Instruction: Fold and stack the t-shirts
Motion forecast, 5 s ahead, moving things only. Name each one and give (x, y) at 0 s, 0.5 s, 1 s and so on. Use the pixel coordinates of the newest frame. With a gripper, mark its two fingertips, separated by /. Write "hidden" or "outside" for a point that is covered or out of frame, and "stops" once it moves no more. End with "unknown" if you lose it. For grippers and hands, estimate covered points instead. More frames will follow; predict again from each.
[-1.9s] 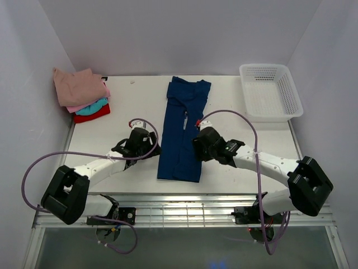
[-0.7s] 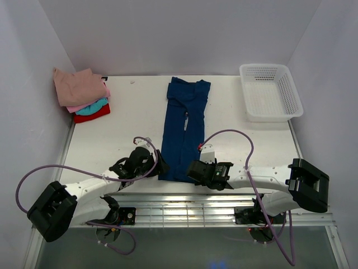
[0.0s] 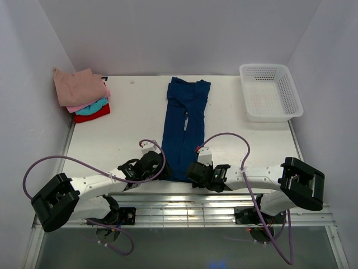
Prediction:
navy blue t-shirt: (184, 129) (184, 129) (185, 130) (185, 120) (185, 113) (186, 108) (186, 105) (186, 104) (186, 104) (187, 104) (187, 110)
robot's left gripper: (160, 173)/(171, 171) (162, 174)/(164, 173) (165, 174)/(165, 174) (169, 152)/(169, 152) (167, 126)/(167, 126) (167, 112)/(167, 112) (169, 110)/(169, 110) (160, 96)/(173, 92) (176, 120)/(176, 120) (181, 128)/(181, 128) (182, 137)/(182, 137)
robot's right gripper: (194, 180)/(203, 178) (194, 179)/(198, 178) (198, 179)/(198, 179) (201, 148)/(201, 148) (197, 126)/(197, 126) (199, 115)/(199, 115) (201, 116)/(201, 116) (206, 104)/(214, 104) (198, 109)/(198, 109) (187, 116)/(187, 116) (185, 119)/(185, 119)

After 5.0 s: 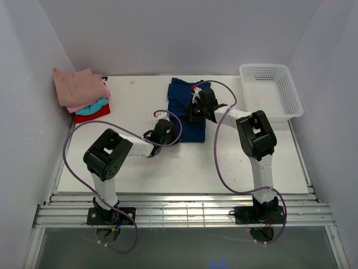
navy blue t-shirt: (187, 110) (186, 118) (185, 127) (185, 129) (184, 131) (184, 133) stops
robot's left gripper: (182, 138)/(182, 138) (181, 153)/(181, 153) (182, 158)/(182, 158) (181, 159)/(181, 159) (178, 161)/(178, 161) (177, 166)/(177, 166) (178, 167)/(178, 167) (169, 144)/(186, 143) (157, 164)/(174, 163) (159, 170)/(175, 170) (160, 168)/(176, 168)
robot's right gripper: (185, 119)/(185, 119) (184, 117)/(184, 117) (185, 115)/(185, 115) (183, 142)/(183, 142) (181, 145)/(181, 145) (176, 135)/(176, 135) (179, 124)/(179, 124) (188, 137)/(198, 134) (190, 161)/(200, 158) (197, 167)/(207, 165) (194, 168)/(204, 166)

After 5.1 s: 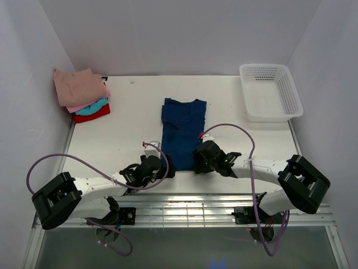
navy blue t-shirt: (183, 134) (183, 134) (183, 134) (182, 136) (180, 130) (180, 123) (181, 120) (183, 114) stops
robot's left gripper: (159, 168)/(175, 168) (156, 166)/(172, 166) (164, 165)/(165, 165) (164, 167)/(164, 167) (167, 150)/(167, 150) (160, 128)/(160, 128) (163, 116)/(163, 116) (164, 104)/(164, 104) (161, 108)/(165, 107) (153, 80)/(165, 76) (180, 117)/(180, 117)
robot's right gripper: (194, 168)/(204, 166) (194, 168)/(203, 166) (197, 168)/(201, 167) (199, 168)/(199, 168) (196, 147)/(196, 147) (195, 121)/(195, 121) (196, 111)/(196, 111) (195, 96)/(195, 96) (192, 104)/(196, 103) (203, 83)/(209, 82) (193, 110)/(193, 110)

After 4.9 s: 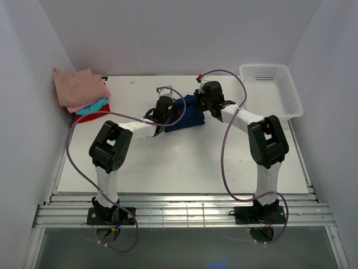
navy blue t-shirt: (182, 114) (182, 115) (182, 119) (184, 130) (184, 138) (184, 138) (183, 138) (181, 138) stops
robot's left gripper: (180, 111)/(180, 111) (181, 119)/(181, 119) (181, 127)/(181, 127) (186, 138)/(186, 138) (183, 148)/(183, 148) (165, 128)/(182, 128) (154, 141)/(170, 142) (155, 146)/(168, 146) (163, 141)/(175, 141) (170, 136)/(181, 136) (173, 135)/(176, 135)
robot's right gripper: (194, 104)/(194, 104) (187, 109)/(187, 109) (184, 114)/(184, 114) (183, 113)/(183, 113) (187, 115)/(187, 115) (194, 119)/(194, 119) (194, 142)/(194, 142) (190, 142)/(190, 142) (188, 143)/(188, 143) (185, 143)/(185, 143) (186, 145)/(186, 145)

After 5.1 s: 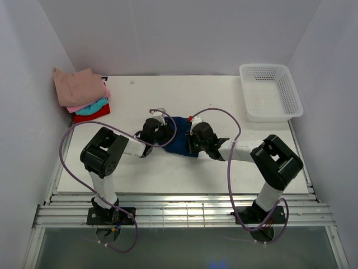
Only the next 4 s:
navy blue t-shirt: (180, 136) (161, 105) (144, 89) (117, 74) (98, 79) (90, 82) (83, 86) stops
robot's left gripper: (173, 133)/(175, 133) (155, 98)/(158, 98) (137, 81)/(140, 81) (111, 63)/(114, 63) (85, 72)/(88, 71) (75, 82)/(78, 81) (61, 91)/(64, 90) (54, 88)/(69, 78) (62, 48)/(84, 37)
robot's right gripper: (186, 147)/(187, 146) (195, 147)/(197, 146) (203, 154)/(205, 153) (202, 161)/(205, 160) (203, 164)/(205, 163) (203, 165)/(205, 163) (205, 166)/(207, 164) (206, 166)/(208, 165) (204, 153)/(206, 152)

